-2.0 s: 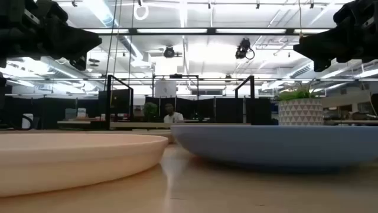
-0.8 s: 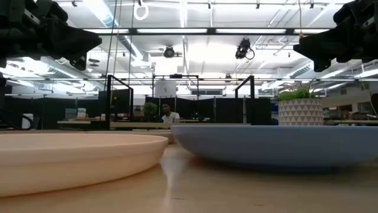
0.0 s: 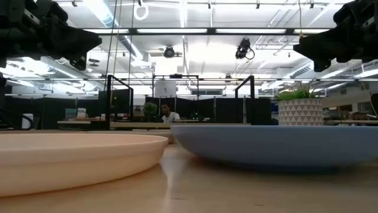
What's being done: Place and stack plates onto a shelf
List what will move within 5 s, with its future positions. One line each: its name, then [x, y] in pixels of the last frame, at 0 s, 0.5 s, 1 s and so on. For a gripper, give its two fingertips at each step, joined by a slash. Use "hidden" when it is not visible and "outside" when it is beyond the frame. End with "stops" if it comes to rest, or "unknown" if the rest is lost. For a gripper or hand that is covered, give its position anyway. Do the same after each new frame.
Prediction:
orange plate: hidden hidden hidden hidden hidden hidden hidden hidden [201, 92] [207, 107] [211, 116]
robot's left gripper: [101, 40]/[98, 37] [101, 41]/[98, 37] [100, 26]/[98, 23] [99, 19]/[96, 15] [98, 14]/[95, 10] stops
robot's right gripper: [298, 43]/[293, 48] [298, 43]/[293, 48] [298, 20]/[293, 29] [285, 60]/[283, 68] [273, 101]/[267, 99] [275, 130]/[260, 121] [272, 142]/[267, 139] [266, 122]/[264, 121] [230, 100]/[229, 99] [232, 116]/[232, 116] [234, 120]/[233, 119]

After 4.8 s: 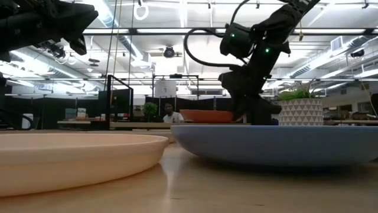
magenta plate: hidden hidden hidden hidden hidden hidden [299, 131] [250, 103] [230, 99] [211, 96] [209, 102]
robot's left gripper: [98, 13]/[95, 9] [98, 13]/[95, 9] [98, 13]/[95, 9] [98, 13]/[95, 9] [97, 11]/[95, 8] [98, 12]/[95, 10] [99, 19]/[97, 17] [99, 19]/[97, 16] [99, 19]/[96, 16] [100, 23]/[97, 18] [100, 26]/[97, 21]
robot's right gripper: [234, 120]/[233, 119] [234, 119]/[232, 116] [229, 109]/[225, 104] [249, 112]/[247, 110] [281, 128]/[282, 126] [301, 139]/[302, 137] [294, 127]/[294, 127] [264, 90]/[263, 90] [219, 79]/[218, 79] [215, 92]/[215, 92] [219, 100]/[219, 100]

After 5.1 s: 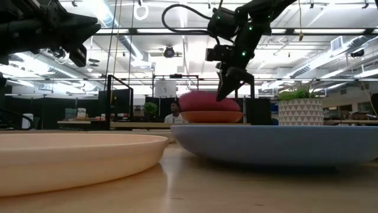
magenta plate: [209, 104] [211, 111] stops
beige plate: [131, 137] [131, 137] [131, 137] [131, 137] [131, 137] [131, 137] [131, 137] [131, 137] [131, 137] [131, 137] [141, 108]
robot's left gripper: [100, 26]/[98, 22] [100, 27]/[98, 22] [100, 26]/[98, 22] [100, 27]/[98, 23] [100, 23]/[97, 19] [103, 27]/[101, 23] [115, 67]/[114, 61] [119, 95]/[116, 90] [120, 122]/[115, 123] [109, 143]/[107, 144] [131, 98]/[131, 98]
robot's right gripper: [218, 101]/[217, 100] [210, 90]/[209, 88] [205, 113]/[205, 110] [208, 96]/[208, 93] [204, 90]/[204, 89] [208, 89]/[208, 88] [225, 93]/[225, 91] [238, 87]/[238, 85] [238, 84]/[238, 82] [238, 84]/[238, 83] [238, 87]/[238, 85]

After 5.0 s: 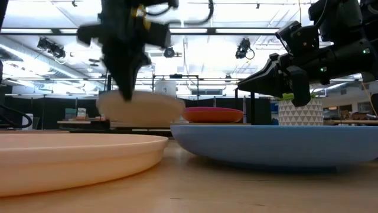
beige plate: [141, 108] [153, 93] [142, 111] [150, 116] [152, 118] stops
terracotta plate: [50, 139] [50, 139] [50, 139] [50, 139] [50, 139] [50, 139] [50, 139] [50, 139] [50, 139] [69, 128] [135, 94]
robot's left gripper: [131, 98]/[131, 98] [152, 91]/[152, 91] [145, 108]/[145, 108] [148, 121]/[148, 121] [148, 120]/[147, 122] [147, 107]/[145, 110] [109, 101]/[114, 103] [57, 124]/[66, 128] [50, 145]/[57, 148] [73, 126]/[73, 126] [153, 72]/[153, 72]
robot's right gripper: [238, 87]/[238, 85] [240, 90]/[239, 89] [240, 93]/[240, 92] [241, 94]/[241, 93] [241, 96]/[241, 94] [241, 96]/[241, 95] [239, 88]/[239, 86] [238, 83]/[237, 81] [237, 81]/[237, 79] [237, 81]/[236, 79] [239, 89]/[239, 88]

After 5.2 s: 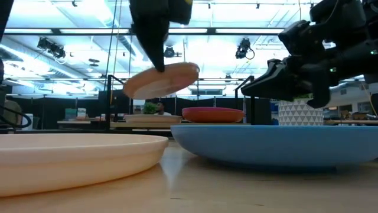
terracotta plate: [161, 81] [154, 101] [152, 109] [152, 113] stops
pale peach plate: [65, 162] [65, 162] [65, 162] [65, 162] [65, 162] [65, 162] [65, 162] [65, 162] [65, 162] [69, 154] [82, 130]
robot's left gripper: [162, 73]/[162, 73] [156, 103]/[156, 103] [155, 106]/[155, 107] [155, 103]/[156, 106] [163, 98]/[165, 102] [177, 104]/[181, 108] [173, 109]/[176, 113] [170, 93]/[173, 97] [147, 89]/[149, 82] [118, 129]/[116, 126] [111, 143]/[109, 142]
robot's right gripper: [243, 92]/[242, 90] [254, 94]/[253, 92] [255, 93]/[254, 91] [253, 91]/[252, 89] [250, 91]/[249, 89] [250, 91]/[249, 89] [251, 93]/[250, 91] [251, 92]/[250, 91] [246, 83]/[245, 81] [239, 80]/[238, 78] [237, 81]/[237, 79]

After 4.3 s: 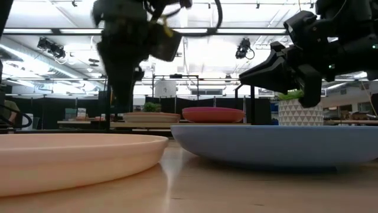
pale peach plate: [65, 162] [78, 138] [91, 114] [112, 98] [144, 95] [159, 94] [159, 97] [151, 106] [150, 112] stops
robot's left gripper: [124, 112]/[123, 107] [115, 139]/[111, 139] [104, 133]/[103, 133] [136, 95]/[136, 95] [158, 79]/[158, 79] [156, 92]/[156, 92] [154, 89]/[154, 89] [153, 99]/[153, 99] [167, 97]/[169, 97] [171, 112]/[173, 114] [177, 94]/[177, 91]
robot's right gripper: [240, 80]/[240, 78] [237, 81]/[236, 79] [238, 84]/[237, 82] [244, 87]/[242, 87] [245, 85]/[243, 85] [238, 86]/[237, 85] [238, 86]/[237, 86] [238, 87]/[237, 86] [238, 91]/[237, 90] [238, 91]/[237, 90] [240, 96]/[238, 95]

